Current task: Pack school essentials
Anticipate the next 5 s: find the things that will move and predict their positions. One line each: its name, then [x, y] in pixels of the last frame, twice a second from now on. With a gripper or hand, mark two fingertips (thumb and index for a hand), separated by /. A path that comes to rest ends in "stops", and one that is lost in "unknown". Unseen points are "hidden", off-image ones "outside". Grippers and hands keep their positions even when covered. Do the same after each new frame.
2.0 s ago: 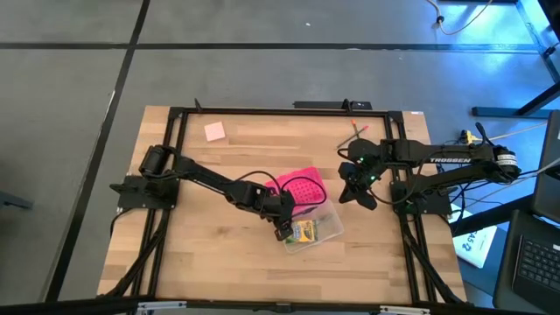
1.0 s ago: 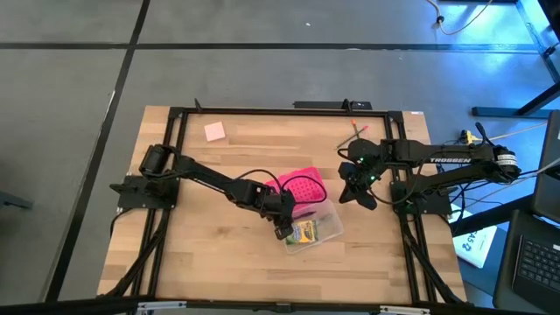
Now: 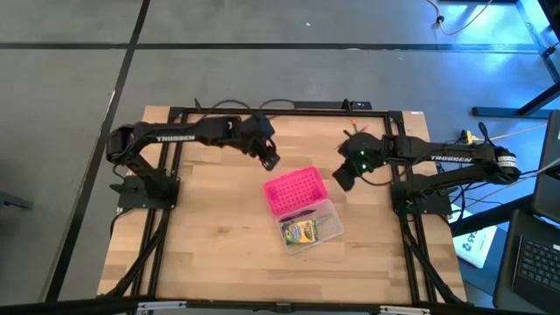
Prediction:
robot's left gripper: [272, 153]/[276, 156] [266, 131]/[268, 134] [270, 122]/[271, 126] [282, 108]/[283, 113] [293, 114]/[294, 119] [296, 118]/[296, 123] [296, 119]/[297, 124] [306, 125]/[306, 129] [305, 122]/[305, 127] [301, 114]/[302, 119] [301, 115]/[302, 120]
robot's right gripper: [332, 176]/[333, 175] [344, 141]/[344, 141] [347, 135]/[348, 135] [347, 134]/[348, 135] [347, 134]/[347, 134] [351, 130]/[352, 131] [352, 130]/[352, 130] stops

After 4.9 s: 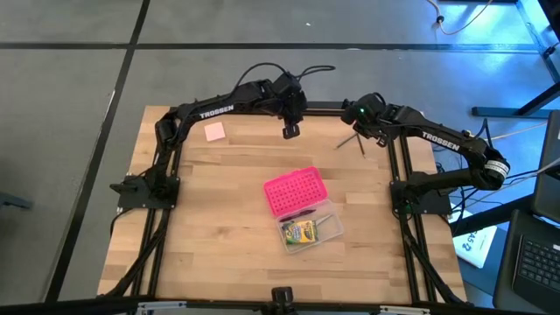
human hand: outside outside outside outside outside outside outside outside [341, 305]/[352, 305] [346, 304]/[355, 303] [354, 303]/[361, 298]
robot's right gripper: [355, 128]/[356, 128] [354, 126]/[355, 127] [354, 122]/[362, 128] [349, 116]/[358, 123] [356, 118]/[364, 127] [362, 123]/[368, 133] stops

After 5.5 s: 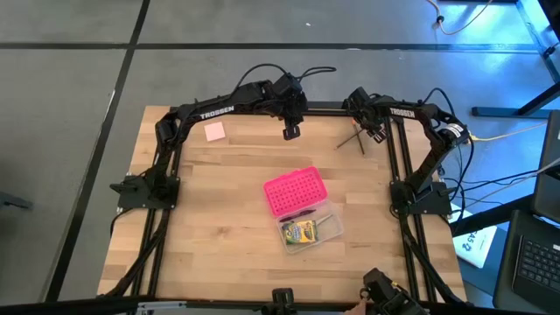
robot's left gripper: [302, 116]/[303, 121] [302, 116]/[303, 121] [302, 116]/[303, 121] [302, 116]/[303, 121] [302, 116]/[303, 121] [302, 116]/[303, 121] [302, 116]/[303, 121] [302, 116]/[303, 121] [303, 116]/[303, 121] [296, 126]/[296, 130] [286, 132]/[287, 136]
robot's right gripper: [363, 124]/[369, 131] [364, 126]/[368, 130] [364, 127]/[367, 131] [364, 129]/[366, 131] [365, 130]/[367, 132] [365, 135]/[367, 137] [366, 135]/[368, 137] [362, 137]/[364, 138] [361, 136]/[364, 137] [352, 117]/[356, 117] [336, 119]/[338, 117]

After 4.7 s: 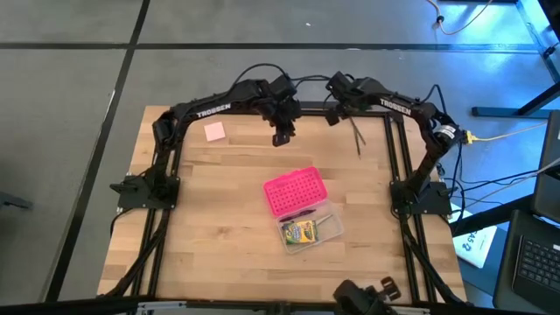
pencil with pink eraser: [355, 128] [352, 135] [344, 152] [325, 177] [309, 199] [305, 211] [305, 213] stops
robot's left gripper: [294, 131]/[294, 136] [284, 130]/[285, 134] [268, 137]/[269, 143] [263, 150]/[263, 156] [261, 162]/[261, 169] [256, 162]/[256, 168] [256, 162]/[255, 168] [256, 162]/[255, 168] [256, 162]/[255, 168] [253, 161]/[252, 167] [249, 154]/[249, 160]
robot's right gripper: [345, 113]/[348, 112] [331, 128]/[333, 125] [326, 151]/[327, 148] [295, 186]/[295, 183] [289, 205]/[288, 202] [286, 221]/[285, 218] [287, 223]/[286, 220] [287, 223]/[286, 220] [287, 225]/[284, 217] [293, 201]/[292, 193] [312, 143]/[318, 137]

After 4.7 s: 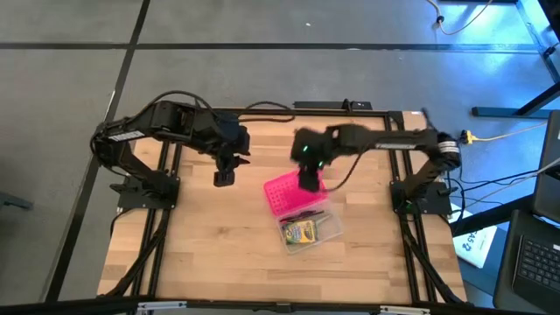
robot's left gripper: [249, 156]/[249, 163] [250, 147]/[251, 153] [254, 125]/[256, 131] [255, 117]/[257, 123] stops
robot's right gripper: [297, 179]/[298, 171] [321, 131]/[328, 126] [342, 117]/[349, 114] [350, 120]/[357, 119] [348, 119]/[355, 118] [350, 119]/[358, 118] [350, 122]/[357, 121] [350, 122]/[357, 120] [350, 124]/[356, 122] [352, 123]/[353, 123] [346, 125]/[348, 124]

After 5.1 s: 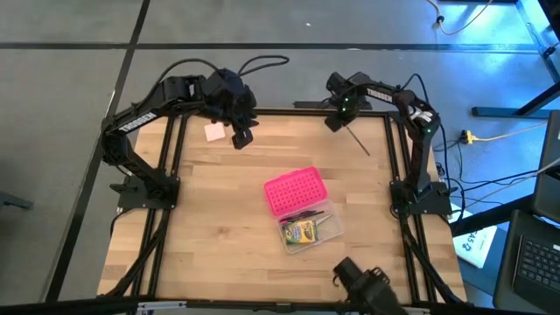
pencil with orange eraser: [356, 139] [336, 154] [318, 179] [302, 207] [299, 212] stops
robot's left gripper: [256, 118]/[258, 124] [256, 127]/[257, 133] [242, 142]/[243, 148] [237, 160]/[237, 166] [236, 168]/[236, 175] [236, 168]/[236, 175] [236, 168]/[236, 175] [228, 156]/[230, 163] [220, 131]/[224, 135] [218, 130]/[223, 132] [219, 122]/[224, 122]
robot's right gripper: [344, 126]/[346, 125] [323, 143]/[324, 142] [295, 180]/[295, 178] [286, 210]/[285, 207] [285, 219]/[284, 217] [286, 218]/[284, 215] [286, 219]/[284, 214] [289, 210]/[288, 205] [294, 176]/[293, 170] [302, 127]/[302, 126] [305, 107]/[305, 107]

